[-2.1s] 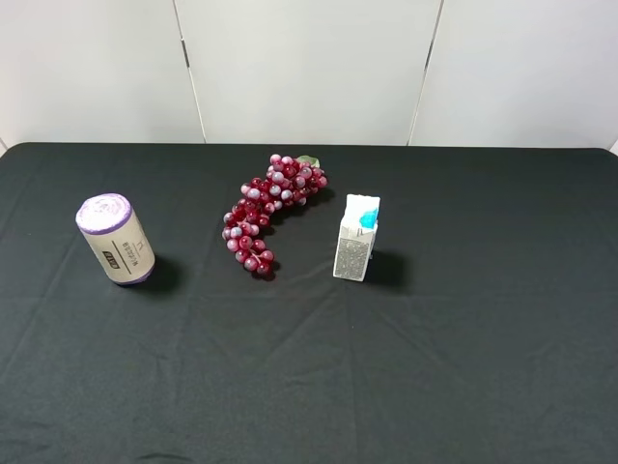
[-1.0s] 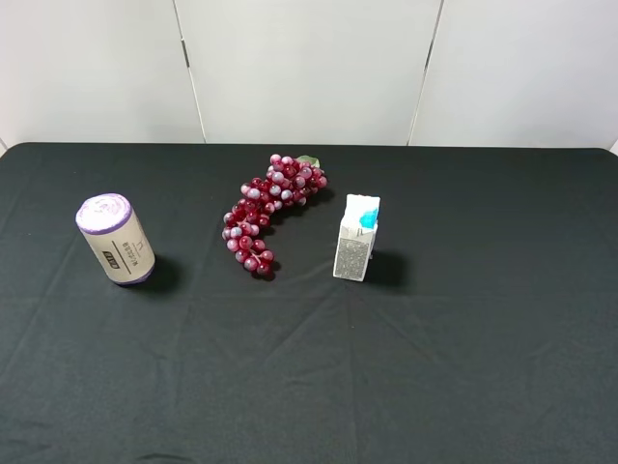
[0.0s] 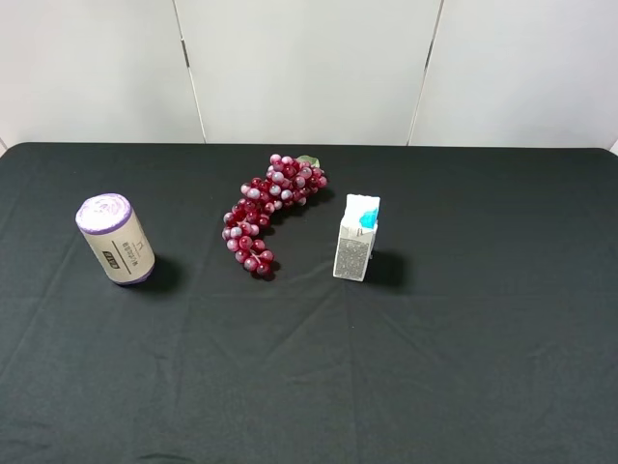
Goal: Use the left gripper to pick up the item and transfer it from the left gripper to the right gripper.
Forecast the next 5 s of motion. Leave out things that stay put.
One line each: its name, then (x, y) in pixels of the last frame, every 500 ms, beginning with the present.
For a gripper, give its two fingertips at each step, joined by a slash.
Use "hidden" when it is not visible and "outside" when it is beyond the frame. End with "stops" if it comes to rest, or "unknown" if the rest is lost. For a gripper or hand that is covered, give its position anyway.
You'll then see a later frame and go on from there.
purple bag roll with beige label: (116, 240) (116, 240) (116, 240) (116, 240) (116, 240) (116, 240) (116, 240) (116, 240) (114, 235) (94, 186) (110, 151)
left gripper: outside outside (0, 178)/(59, 170) (15, 193)/(86, 186) (41, 218)/(128, 213) (71, 241)/(152, 241) (78, 236)/(152, 237) (88, 237)/(138, 237) (86, 232)/(137, 233) (59, 182)/(118, 182) (74, 150)/(132, 141)

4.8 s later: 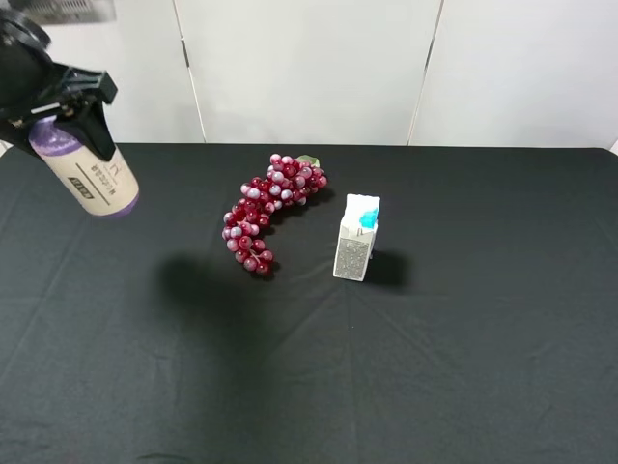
purple bag roll with beige label: (84, 163) (149, 133) (213, 106) (274, 80) (285, 94) (353, 150) (373, 166) stops
left gripper: (47, 161)/(109, 159) (113, 133)/(166, 114) (177, 113)/(218, 74) (239, 100)/(266, 40) (251, 111)/(275, 54) (316, 156)/(346, 116) (336, 169)/(368, 134) stops
right gripper: outside outside outside outside outside outside outside (511, 219)/(570, 132) (458, 223)/(512, 133) (385, 227)/(433, 133) (362, 224)/(405, 137)

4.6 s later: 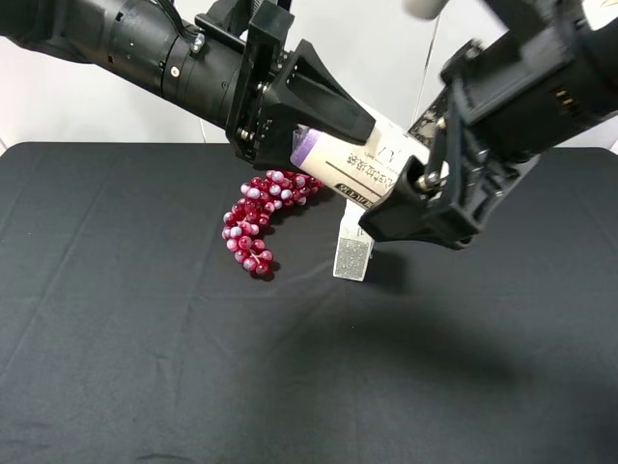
left gripper: (336, 169)/(370, 133) (337, 169)/(371, 133) (338, 168)/(372, 132) (339, 167)/(373, 131) (330, 177)/(380, 120) (297, 167)/(350, 100) (243, 138)/(284, 74) (172, 101)/(206, 43) (60, 79)/(109, 56) outside outside
right gripper: (364, 228)/(410, 133) (362, 223)/(403, 138) (359, 218)/(396, 142) (356, 213)/(388, 147) (360, 217)/(391, 150) stops

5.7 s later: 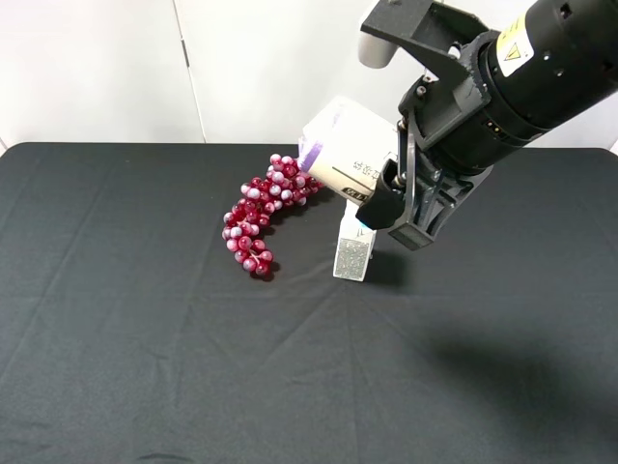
purple bag roll with beige label: (372, 162) (416, 171) (459, 179) (503, 187) (496, 206) (490, 220) (487, 232) (487, 246) stops
right gripper: (360, 218)/(391, 151) (399, 218)/(435, 166) (438, 218)/(479, 181) (477, 218)/(523, 196) (472, 232)/(515, 212) (467, 244)/(508, 226) (461, 251)/(509, 234) (453, 251)/(517, 238) (460, 241)/(529, 228) (492, 211)/(566, 199) (562, 198)/(616, 193)

